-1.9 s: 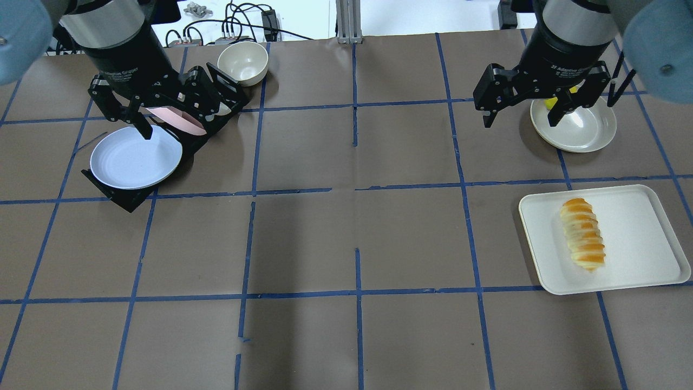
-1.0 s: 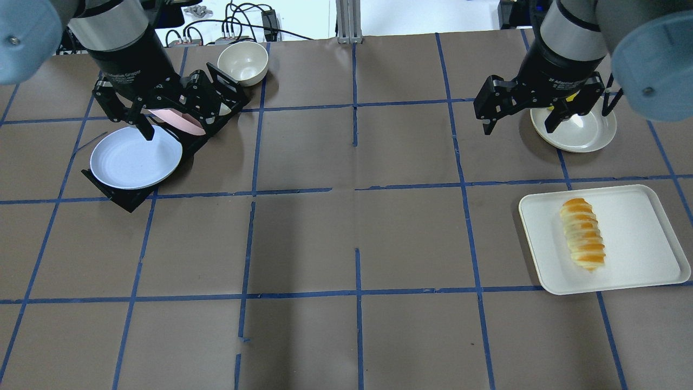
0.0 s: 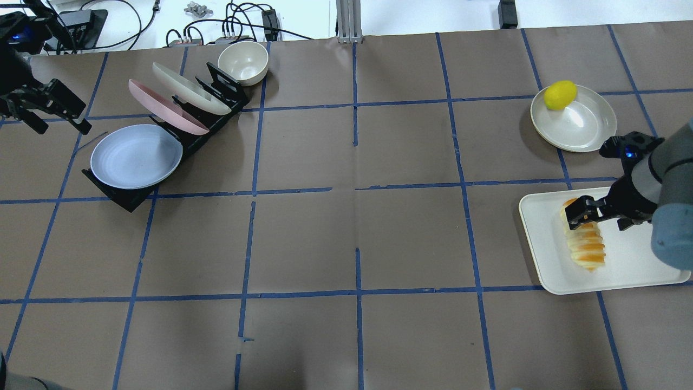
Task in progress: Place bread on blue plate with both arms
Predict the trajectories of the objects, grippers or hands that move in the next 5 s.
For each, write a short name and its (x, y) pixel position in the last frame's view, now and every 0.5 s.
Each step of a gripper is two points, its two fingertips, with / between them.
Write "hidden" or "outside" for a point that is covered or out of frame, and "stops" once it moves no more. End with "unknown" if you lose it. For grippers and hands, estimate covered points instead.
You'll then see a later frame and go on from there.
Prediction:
blue plate: (135, 156) (135, 156) (135, 156) (133, 155) (129, 153) (124, 151) (128, 152) (171, 161) (266, 160) (326, 162) (337, 168)
golden bread loaf: (583, 233) (583, 233) (583, 233) (583, 233) (583, 233) (582, 233) (591, 227) (627, 204) (616, 181) (559, 168) (512, 165)
robot's left gripper: (48, 130)/(88, 130) (62, 139)/(90, 138) (96, 146)/(118, 144) (99, 152)/(114, 151) (98, 143)/(99, 143) (91, 137)/(93, 137) (81, 137)/(82, 137) (130, 147)/(131, 147) (228, 145)/(230, 145) (291, 148)/(293, 148) (313, 157)/(315, 157)
robot's right gripper: (573, 223)/(619, 224) (567, 234)/(610, 236) (573, 232)/(614, 233) (567, 236)/(607, 238) (566, 235)/(603, 237) (573, 235)/(589, 235) (588, 222)/(593, 222) (625, 209)/(631, 208) (616, 182)/(623, 182) (551, 172)/(558, 172) (480, 170)/(486, 169)

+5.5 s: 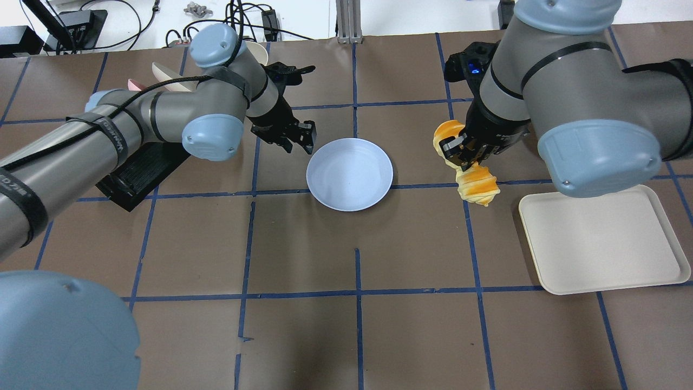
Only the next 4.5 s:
golden bread loaf: (466, 163) (402, 155) (362, 152) (349, 161) (352, 165) stops
robot's left gripper: (277, 143)/(300, 144) (202, 126)/(245, 129) (166, 120)/(216, 122) (151, 122)/(203, 122) (151, 124)/(203, 124) (150, 125)/(202, 124) (150, 124)/(201, 124) (146, 120)/(199, 119) (146, 126)/(201, 122) (146, 127)/(201, 123)
robot's right gripper: (459, 164)/(464, 162) (394, 158)/(398, 157) (351, 154)/(355, 153) (350, 162)/(354, 161) (349, 168)/(360, 165) (341, 169)/(378, 159) (358, 140)/(402, 129) (426, 101)/(478, 95) (470, 101)/(528, 97) (477, 114)/(536, 110)

